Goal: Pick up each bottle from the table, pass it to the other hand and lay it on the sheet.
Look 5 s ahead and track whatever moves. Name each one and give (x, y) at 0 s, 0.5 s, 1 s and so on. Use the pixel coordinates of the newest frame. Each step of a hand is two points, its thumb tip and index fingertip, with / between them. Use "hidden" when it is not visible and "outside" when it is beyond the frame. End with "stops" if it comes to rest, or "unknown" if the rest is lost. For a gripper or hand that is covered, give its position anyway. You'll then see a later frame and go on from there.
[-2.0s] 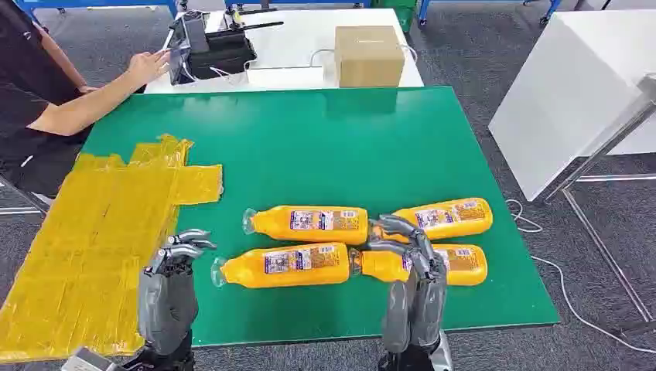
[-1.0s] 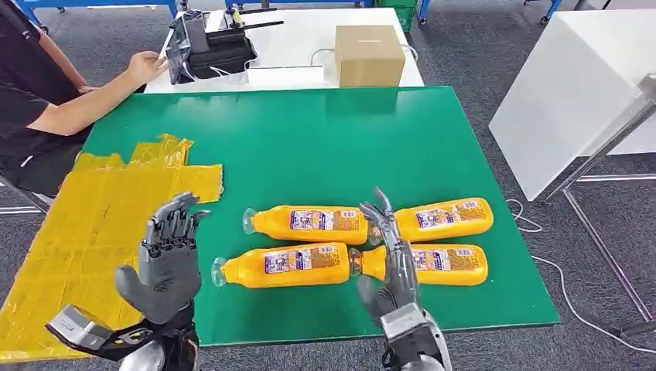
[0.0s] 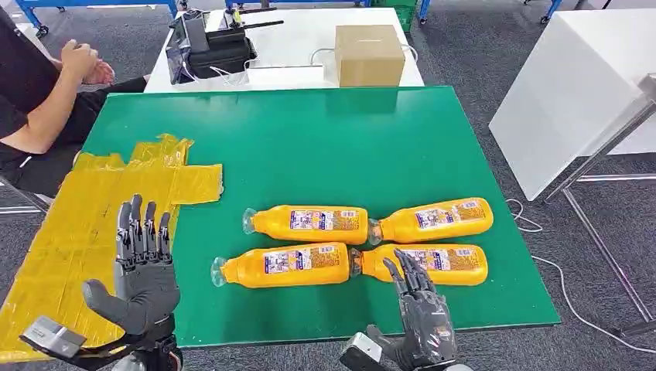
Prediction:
left robot hand: (89, 284)/(125, 204) (82, 282)/(121, 202) (76, 280)/(117, 201) (76, 272)/(117, 195) (75, 272)/(117, 195) (71, 272)/(112, 196) (65, 270)/(106, 195) (58, 267)/(100, 195) (53, 266)/(95, 192) (53, 264)/(95, 192) (73, 256)/(112, 193)
right robot hand: (370, 328)/(385, 259) (382, 313)/(403, 249) (395, 298)/(421, 239) (396, 285)/(415, 228) (400, 287)/(414, 228) (408, 291)/(417, 234) (419, 288)/(429, 234) (430, 286)/(442, 234) (434, 284)/(445, 233) (439, 285)/(450, 238) (438, 292)/(446, 245)
human hand on the left: (74, 41)/(88, 45) (39, 37)/(55, 32) (4, 33)/(23, 19) (2, 33)/(25, 22) (15, 39)/(25, 25) (26, 38)/(39, 30) (41, 48)/(57, 43) (56, 57)/(76, 55) (62, 66)/(85, 61) (38, 50)/(67, 48) (21, 41)/(47, 36)
human hand on the right: (97, 65)/(112, 71) (66, 47)/(73, 56) (35, 30)/(34, 42) (37, 27)/(36, 40) (57, 36)/(52, 42) (58, 34)/(54, 42) (66, 44)/(74, 54) (74, 54)/(93, 66) (71, 51)/(90, 63) (56, 44)/(71, 53) (44, 37)/(57, 43)

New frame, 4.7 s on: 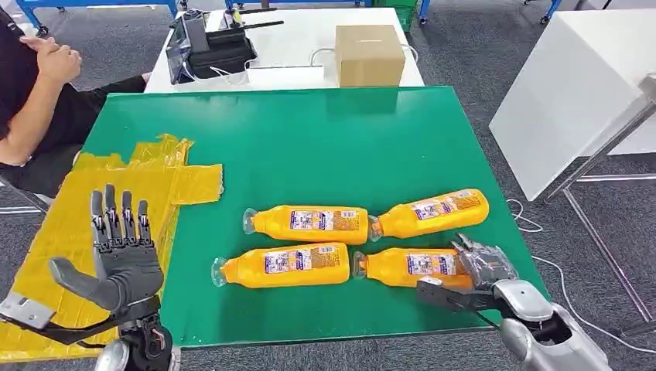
orange juice bottle: (424, 267) (416, 267) (407, 267) (383, 237) (333, 195) (260, 199) (211, 237) (196, 250) (188, 254) (187, 238) (173, 225)
left robot hand: (54, 262)/(96, 192) (85, 253)/(122, 194) (115, 243)/(148, 196) (152, 249)/(163, 195) (195, 257)/(178, 188) (219, 255)/(188, 181) (212, 259)/(181, 183) (206, 265)/(176, 186) (199, 267)/(173, 212) (216, 247)/(175, 205) (203, 238)/(180, 197)
right robot hand: (441, 286)/(452, 242) (436, 296)/(442, 247) (430, 306)/(432, 251) (399, 283)/(408, 226) (348, 244)/(364, 188) (302, 239)/(301, 186) (274, 261)/(259, 211) (264, 272)/(247, 224) (257, 279)/(237, 230) (266, 294)/(245, 231) (282, 294)/(262, 230)
human hand on the left: (23, 39)/(54, 40) (20, 43)/(42, 33) (17, 47)/(30, 25) (18, 46)/(35, 24) (15, 45)/(45, 25) (25, 49)/(53, 32) (52, 48)/(67, 38) (56, 41)/(69, 30) (36, 43)/(49, 33) (27, 47)/(41, 36) (43, 89)/(57, 79)
human hand on the right: (47, 40)/(60, 47) (42, 34)/(55, 40) (38, 29)/(50, 33) (41, 28)/(54, 31) (42, 30)/(56, 33) (27, 39)/(43, 38) (19, 48)/(31, 48) (34, 49)/(28, 59) (20, 46)/(10, 61) (15, 44)/(10, 63) (56, 61)/(62, 74)

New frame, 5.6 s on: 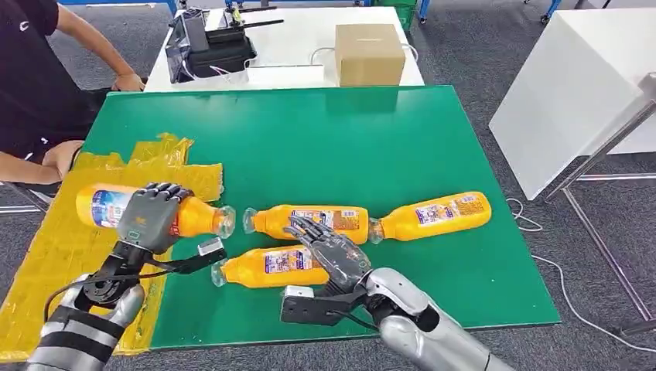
orange juice bottle: (152, 212) (179, 210) (196, 208) (199, 205) (196, 203) (189, 202) (147, 112) (161, 83) (174, 63) stops
orange juice bottle: (284, 265) (284, 265) (284, 263) (283, 260) (284, 254) (287, 247) (306, 228) (281, 225) (260, 222) (213, 262) (215, 264)
left robot hand: (176, 232)/(184, 190) (192, 241)/(192, 193) (202, 239)/(196, 188) (206, 221)/(195, 172) (184, 215)/(179, 167) (146, 219)/(154, 171) (130, 246)/(126, 197) (183, 260)/(166, 200) (221, 271)/(197, 199) (212, 278)/(192, 202) (215, 274)/(192, 201)
right robot hand: (302, 290)/(285, 229) (308, 293)/(292, 238) (313, 291)/(297, 242) (317, 284)/(299, 240) (318, 283)/(303, 238) (316, 286)/(308, 238) (316, 288)/(333, 224) (302, 283)/(310, 222) (288, 279)/(289, 218) (266, 301)/(247, 244) (266, 304)/(247, 248)
human hand on the left: (68, 151)/(83, 142) (65, 152)/(80, 144) (64, 153)/(78, 145) (64, 155)/(78, 148) (88, 162)/(105, 153) (130, 173)/(149, 161) (106, 89)/(134, 123) (145, 89)/(168, 103) (181, 78)/(195, 89) (78, 65)/(90, 70) (80, 122)/(90, 125)
human hand on the right: (118, 87)/(138, 90) (119, 85)/(138, 89) (120, 84)/(139, 89) (119, 85)/(140, 90) (119, 84)/(141, 87) (120, 81)/(141, 83) (122, 78)/(144, 78) stops

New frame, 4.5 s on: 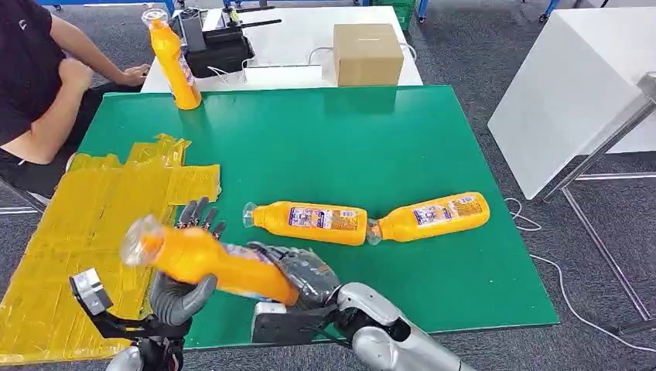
orange juice bottle: (213, 262) (215, 264) (214, 265) (214, 265) (168, 231) (125, 225) (125, 243) (133, 265) (136, 271) (137, 277) (138, 284)
left robot hand: (212, 278)/(192, 202) (215, 274)/(192, 201) (214, 274)/(189, 214) (215, 271)/(186, 226) (191, 241)/(154, 198) (158, 242)/(155, 200) (166, 253)/(177, 210) (184, 264)/(203, 219) (200, 249)/(205, 199) (202, 231)/(203, 177) (153, 205)/(185, 144)
right robot hand: (266, 301)/(247, 244) (266, 304)/(247, 248) (266, 306)/(246, 251) (268, 309)/(249, 251) (305, 288)/(312, 225) (335, 261)/(342, 209) (339, 252)/(347, 202) (338, 246)/(348, 197) (334, 239)/(342, 194) (331, 235)/(338, 193) (336, 243)/(341, 201)
human hand on the left: (78, 65)/(90, 70) (80, 122)/(90, 125) (80, 133)/(89, 137) (80, 133)/(88, 137) (80, 133)/(88, 137) (79, 134)/(88, 137) (80, 131)/(90, 132) (82, 126)/(93, 126) (91, 131)/(101, 135) (91, 156)/(103, 163) (54, 265)/(81, 265)

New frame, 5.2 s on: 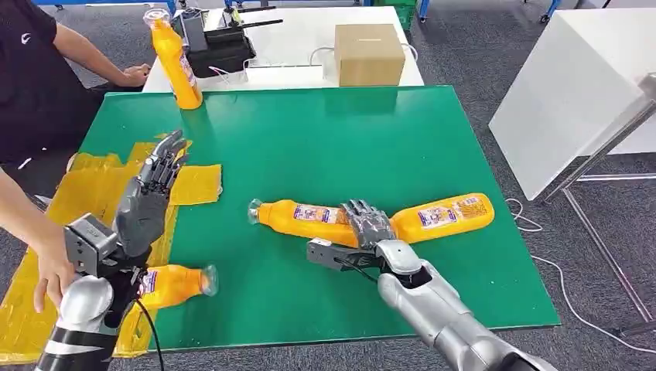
orange juice bottle: (138, 287) (120, 182) (101, 77) (131, 66) (144, 65) stops
orange juice bottle: (312, 222) (311, 223) (311, 223) (311, 223) (311, 176) (315, 163) (246, 202) (196, 245) (186, 251) (186, 253) (184, 236)
left robot hand: (133, 195)/(178, 131) (121, 198)/(175, 124) (108, 201)/(172, 116) (105, 201)/(171, 114) (114, 224)/(138, 170) (151, 234)/(134, 188) (187, 246)/(175, 187) (186, 256)/(182, 190) (185, 259)/(175, 196) (188, 258)/(173, 216) (201, 246)/(178, 202)
right robot hand: (338, 246)/(342, 204) (338, 245)/(341, 205) (337, 244)/(341, 207) (337, 244)/(340, 207) (332, 225)/(350, 175) (334, 220)/(358, 165) (294, 250)/(294, 193) (264, 282)/(249, 222) (256, 287)/(237, 227) (256, 289)/(236, 230) (277, 293)/(259, 231)
human hand on the left: (39, 308)/(72, 306) (80, 209)/(106, 210) (121, 110)/(140, 113) (145, 98)/(165, 98) (116, 74)/(128, 80) (84, 122)/(94, 122) (81, 129)/(91, 128) stops

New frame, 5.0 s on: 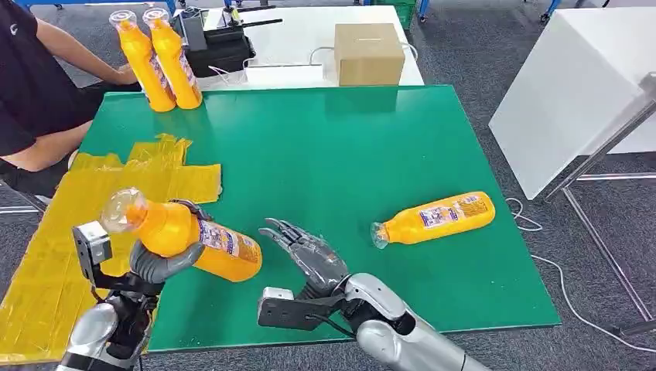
orange juice bottle: (184, 236) (154, 223) (119, 244) (117, 251) (127, 255) (127, 261) (127, 264) (113, 214) (97, 123) (111, 83) (116, 68)
left robot hand: (201, 246)/(178, 202) (181, 243)/(160, 199) (138, 261)/(154, 226) (137, 270)/(153, 234) (154, 275)/(170, 226) (154, 281)/(173, 234) (106, 214)/(141, 168) (27, 213)/(87, 135) (16, 216)/(82, 134) (21, 207)/(88, 126) (21, 200)/(88, 120)
right robot hand: (277, 293)/(259, 231) (339, 253)/(340, 197) (359, 247)/(358, 191) (358, 245)/(356, 189) (357, 245)/(356, 190) (358, 245)/(357, 190) (370, 252)/(372, 197) (413, 266)/(427, 210) (462, 256)/(478, 207) (490, 231)/(507, 188) (486, 224)/(501, 183)
human hand on the left: (82, 128)/(92, 126) (82, 128)/(92, 126) (82, 128)/(92, 126) (87, 114)/(99, 106) (47, 70)/(55, 70) (42, 113)/(54, 114) (57, 178)/(68, 173) (50, 188)/(69, 194) (63, 122)/(84, 143) (96, 99)/(114, 109) (90, 117)/(106, 120)

